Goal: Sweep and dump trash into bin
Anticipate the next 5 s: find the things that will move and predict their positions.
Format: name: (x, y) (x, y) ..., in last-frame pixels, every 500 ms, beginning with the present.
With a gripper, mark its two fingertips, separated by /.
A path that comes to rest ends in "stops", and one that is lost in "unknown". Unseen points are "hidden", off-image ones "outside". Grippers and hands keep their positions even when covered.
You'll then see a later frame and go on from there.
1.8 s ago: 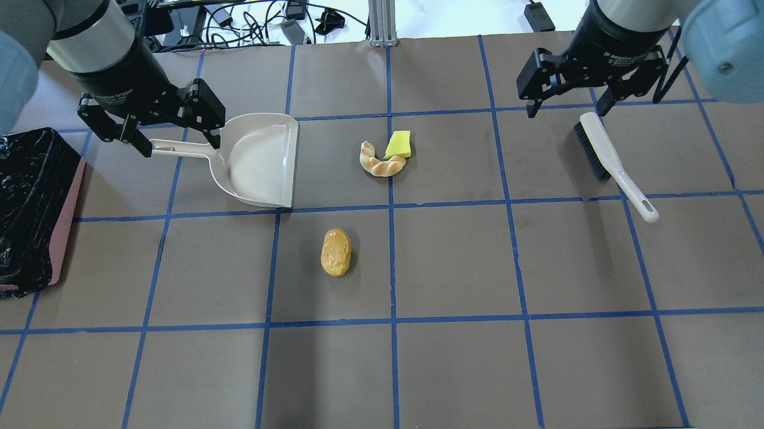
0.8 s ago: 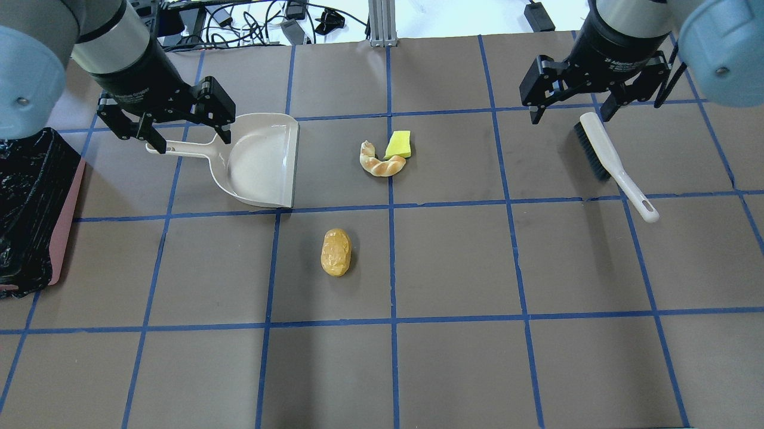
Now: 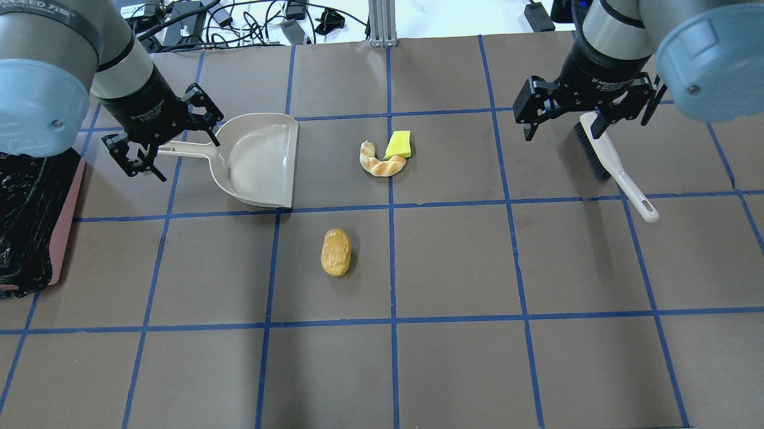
beige dustpan: (242, 158) (242, 158) (242, 158) (242, 158) (242, 158) (242, 158) (242, 158) (242, 158) (245, 154) (250, 145) (264, 141)
robot's left gripper: (167, 177)/(215, 145) (180, 171)/(203, 130) (169, 164)/(187, 125) (151, 148)/(170, 112) (153, 147)/(171, 112) (160, 149)/(171, 115) (165, 158)/(173, 127) (164, 165)/(171, 136) (163, 162)/(166, 150) (165, 154)/(167, 142) (185, 146)/(186, 134)
robot's right gripper: (528, 136)/(590, 135) (528, 137)/(589, 136) (543, 142)/(601, 137) (574, 161)/(624, 156) (595, 189)/(641, 184) (613, 196)/(658, 186) (617, 192)/(660, 180) (614, 198)/(657, 184) (623, 212)/(661, 201) (623, 211)/(655, 203) (627, 210)/(650, 204)

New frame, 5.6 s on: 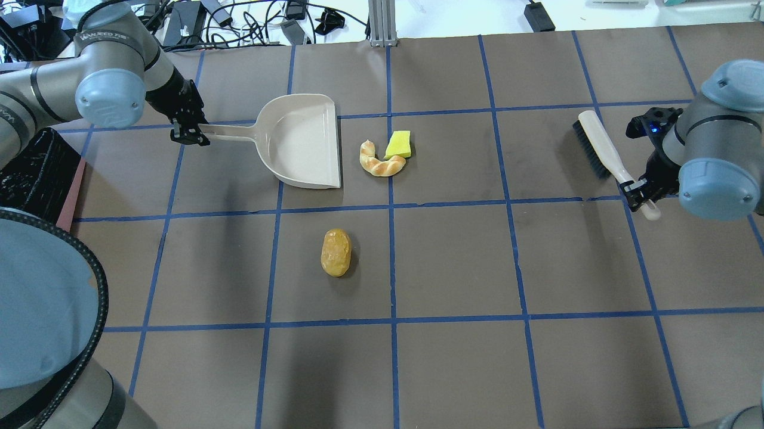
beige dustpan: (288, 141) (302, 147) (313, 150) (321, 152) (329, 153) (333, 156) (334, 156) (324, 150) (313, 144) (301, 142) (268, 177)
white hand brush: (611, 160) (591, 132) (548, 131) (493, 148) (437, 164) (398, 169) (372, 172) (392, 177) (412, 181) (427, 190) (398, 236)
croissant: (381, 162) (381, 162) (383, 162) (388, 163) (392, 163) (364, 164) (333, 164) (323, 158) (313, 153) (301, 151) (266, 187)
yellow-green sponge piece: (399, 144) (399, 144) (400, 144) (401, 144) (403, 144) (375, 148) (345, 150) (336, 143) (327, 136) (316, 133) (284, 168)
robot's left gripper: (207, 145)/(208, 132) (221, 151)/(222, 138) (237, 152)/(238, 140) (246, 154)/(247, 142) (250, 154)/(251, 141) (254, 155)/(255, 143) (260, 159)/(262, 146) (266, 149)/(268, 136) (250, 144)/(252, 131) (213, 149)/(216, 135) (178, 178)/(184, 163)
robot's right gripper: (632, 207)/(644, 204) (620, 179)/(633, 175) (559, 169)/(572, 168) (481, 187)/(494, 187) (431, 207)/(444, 208) (385, 222)/(397, 223) (371, 214)/(384, 215) (401, 205)/(415, 204) (418, 205)/(434, 204) (422, 247)/(438, 247) (393, 287)/(409, 289)

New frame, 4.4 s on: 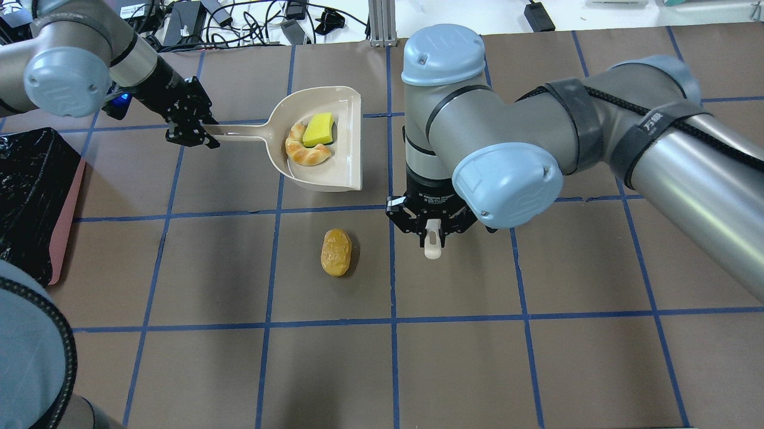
beige dustpan: (304, 138) (271, 174) (258, 209) (250, 236) (255, 243) (270, 257) (289, 252) (300, 229) (311, 218) (320, 220) (315, 192)
white hand brush: (430, 185) (401, 231) (392, 261) (386, 285) (374, 284) (351, 280) (327, 284) (332, 276) (370, 250) (417, 211) (475, 173)
croissant: (304, 148) (270, 183) (257, 217) (248, 243) (254, 250) (269, 265) hidden hidden (308, 235) (313, 237) (308, 211)
yellow-green sponge piece: (319, 130) (288, 164) (274, 198) (265, 224) (270, 232) (282, 247) hidden hidden (323, 212) (335, 213) (330, 185)
yellow-brown potato: (337, 251) (337, 251) (337, 251) (337, 251) (337, 251) hidden hidden hidden (339, 235) (349, 236) (345, 208)
robot's left gripper: (218, 148)/(221, 134) (181, 173)/(186, 158) (159, 213)/(165, 198) (160, 241)/(164, 225) (163, 247)/(166, 231) (181, 267)/(185, 251) (201, 259)/(204, 244) (221, 236)/(223, 220) (224, 223)/(227, 207) (235, 230)/(238, 214) (225, 203)/(229, 187)
robot's right gripper: (423, 243)/(439, 243) (396, 283)/(412, 285) (385, 316)/(400, 317) (382, 328)/(397, 328) (370, 332)/(385, 333) (341, 332)/(355, 333) (310, 336)/(324, 338) (313, 340)/(328, 342) (362, 309)/(378, 310) (415, 270)/(431, 269) (477, 229)/(492, 227)

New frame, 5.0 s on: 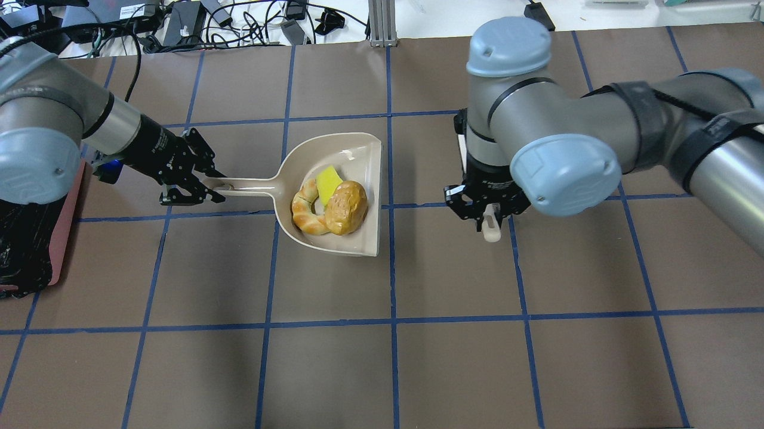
beige dustpan: (315, 192) (247, 163) (180, 135) (115, 121) (52, 124) (26, 138) (7, 154) hidden hidden hidden hidden
white hand brush: (475, 173) (524, 156) (572, 139) (601, 137) (609, 148) (616, 149) (623, 147) (623, 147) (614, 149) stops
croissant: (308, 211) (244, 185) (180, 159) (118, 147) (57, 150) hidden hidden hidden hidden hidden hidden
yellow-green sponge piece: (330, 185) (264, 156) (199, 127) (135, 113) (74, 116) hidden hidden hidden hidden hidden hidden
yellow-brown potato: (345, 207) (278, 179) (211, 150) (148, 136) (87, 137) hidden hidden hidden hidden hidden hidden
robot's left gripper: (225, 202)/(229, 186) (179, 169)/(183, 153) (97, 145)/(101, 129) (25, 149)/(28, 133) outside outside outside outside outside outside outside
robot's right gripper: (477, 228)/(493, 227) (547, 187)/(562, 185) (599, 176)/(613, 175) (616, 184)/(629, 183) (622, 195)/(635, 194) (622, 199)/(635, 198) (632, 196)/(646, 195) (635, 192)/(648, 190) (620, 195)/(633, 193) stops

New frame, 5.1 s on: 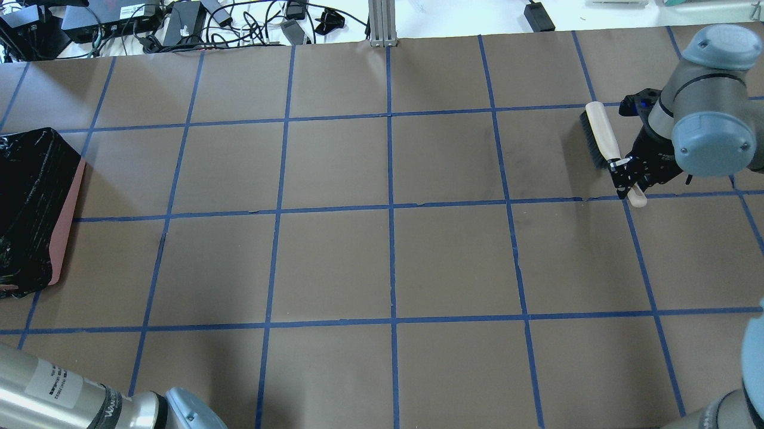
beige dustpan: hidden hidden hidden (0, 157) (17, 155) (83, 143) (150, 138) (205, 144) (221, 146) (238, 149) (249, 152)
robot's left gripper: outside outside outside outside outside outside (62, 123)/(70, 110) (122, 129)/(128, 118) (145, 135)/(149, 123) (166, 138)/(169, 126) (170, 152)/(173, 140)
robot's right gripper: (620, 195)/(634, 195) (620, 197)/(633, 196) (618, 198)/(633, 197) (613, 197)/(639, 195) (610, 192)/(648, 190) (617, 176)/(664, 173) (629, 140)/(682, 136) (614, 119)/(670, 113) (585, 118)/(643, 110) (519, 124)/(576, 120) (519, 125)/(577, 121)

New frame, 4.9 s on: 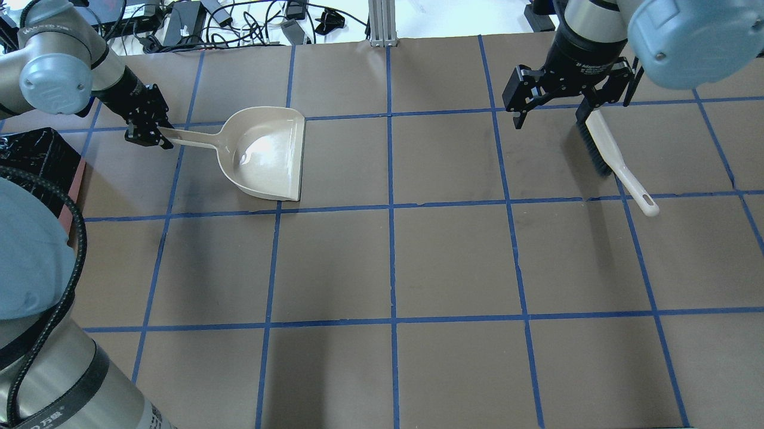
robot's left gripper: (170, 149)/(174, 137) (168, 155)/(172, 142) (170, 154)/(174, 141) (160, 154)/(169, 126) (139, 136)/(150, 99) (126, 114)/(143, 74) (121, 101)/(155, 66) (136, 107)/(185, 87) (175, 99)/(231, 91) (185, 135)/(248, 129) (190, 159)/(255, 157)
robot's right gripper: (518, 125)/(576, 121) (520, 126)/(577, 122) (522, 128)/(579, 122) (526, 128)/(583, 122) (526, 126)/(584, 121) (525, 126)/(583, 123) (524, 121)/(583, 122) (525, 127)/(587, 128) (523, 133)/(585, 135) stops

